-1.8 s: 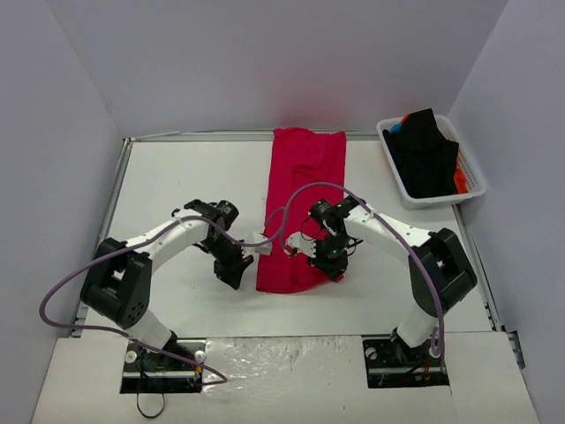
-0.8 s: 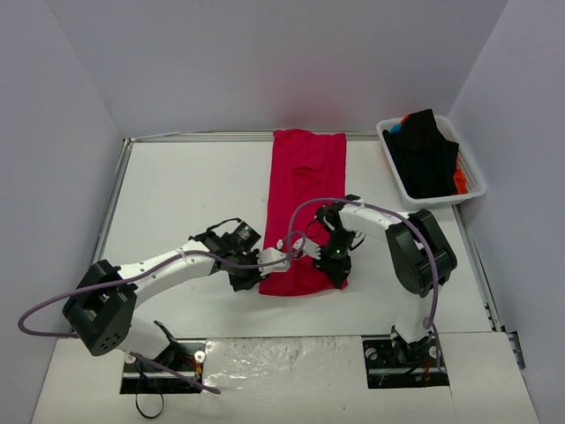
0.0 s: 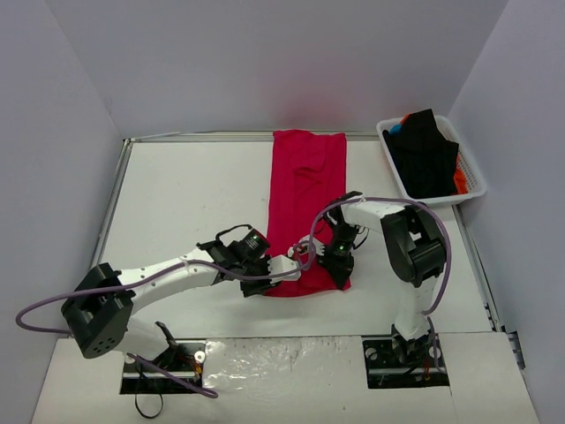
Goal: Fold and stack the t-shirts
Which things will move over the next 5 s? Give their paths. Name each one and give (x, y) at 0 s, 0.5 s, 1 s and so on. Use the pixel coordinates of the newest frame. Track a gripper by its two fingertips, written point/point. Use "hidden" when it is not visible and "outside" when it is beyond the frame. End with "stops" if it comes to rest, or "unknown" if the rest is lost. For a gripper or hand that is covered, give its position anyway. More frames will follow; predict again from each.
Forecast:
red t-shirt: (306, 215) (308, 217) (311, 220) (313, 221) (313, 221) (311, 218) (311, 214) (310, 210) (310, 206) (311, 202) (311, 200)
robot's left gripper: (263, 289)/(263, 292) (266, 293)/(266, 296) (270, 296)/(270, 300) (274, 301)/(274, 301) (269, 300)/(269, 300) (272, 300)/(272, 300) (270, 280)/(270, 280) (271, 246)/(271, 246) (272, 229)/(272, 229) (273, 218)/(273, 218) (274, 200)/(275, 204)
robot's right gripper: (339, 289)/(339, 289) (341, 291)/(341, 291) (346, 294)/(346, 294) (350, 296)/(350, 296) (349, 292)/(349, 292) (349, 281)/(349, 281) (345, 260)/(345, 260) (341, 230)/(341, 230) (337, 212)/(337, 212) (336, 207)/(336, 207) (334, 197)/(338, 190)

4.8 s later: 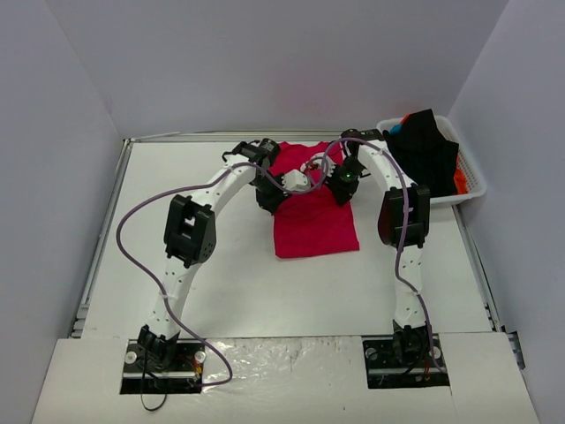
red t-shirt: (312, 201) (311, 200) (310, 199) (310, 199) (310, 199) (310, 200) (305, 213) (301, 219) (299, 222) stops
robot's left gripper: (275, 212)/(276, 213) (267, 192)/(269, 197) (281, 254)/(280, 260) (280, 244)/(281, 250) (281, 252)/(281, 258) (283, 256)/(283, 256) (272, 272)/(272, 272) (262, 278)/(262, 278) (262, 283)/(262, 283) (260, 285)/(260, 285) (266, 281)/(266, 281)
robot's right gripper: (338, 205)/(339, 202) (335, 194)/(340, 185) (352, 228)/(362, 218) (353, 244)/(363, 235) (357, 245)/(367, 238) (356, 244)/(366, 236) (357, 247)/(365, 233) (349, 259)/(353, 242) (337, 271)/(338, 262) (334, 276)/(334, 266) (335, 271)/(336, 258)

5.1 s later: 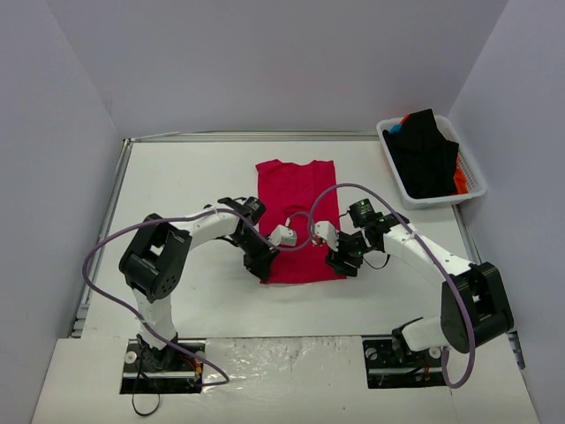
red t-shirt: (298, 223) (298, 223) (296, 222) (297, 221) (299, 223) (299, 227) (299, 228) (296, 226) (296, 219) (298, 210) (300, 206)
robot's left gripper: (266, 281)/(266, 281) (265, 283)/(265, 283) (265, 282)/(265, 282) (264, 281)/(264, 281) (257, 272)/(257, 272) (246, 280)/(246, 280) (249, 264)/(249, 264) (251, 235)/(251, 235) (254, 200)/(254, 200) (258, 188)/(258, 188) (258, 178)/(259, 180)
robot's right gripper: (335, 274)/(336, 261) (337, 290)/(337, 276) (334, 282)/(334, 273) (334, 272)/(334, 272) (335, 280)/(335, 280) (336, 277)/(336, 277) (339, 254)/(339, 254) (333, 217)/(333, 217) (330, 199)/(330, 199) (327, 182)/(327, 182) (326, 177)/(329, 171)

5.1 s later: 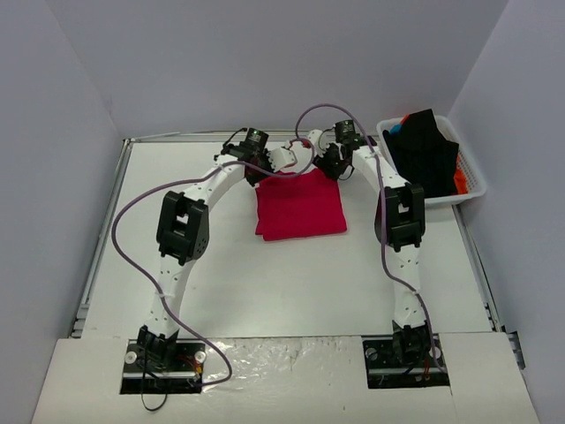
red t-shirt: (300, 206) (300, 204) (300, 204) (300, 204) (302, 204) (280, 195) (232, 183) (197, 181) (181, 180) (172, 177) (168, 176)
robot's left gripper: (257, 176)/(258, 178) (239, 171)/(246, 180) (251, 210)/(261, 215) (260, 212)/(269, 210) (271, 211)/(271, 211) (252, 189)/(252, 189) (206, 173)/(206, 173) (157, 183)/(157, 183) (143, 176)/(143, 176) (135, 179)/(135, 179) (129, 180)/(131, 180)
robot's right gripper: (327, 175)/(331, 168) (338, 182)/(346, 173) (355, 233)/(363, 224) (356, 234)/(364, 226) (356, 237)/(364, 229) (356, 239)/(364, 231) (356, 244)/(363, 236) (356, 247)/(363, 240) (356, 251)/(363, 244) stops

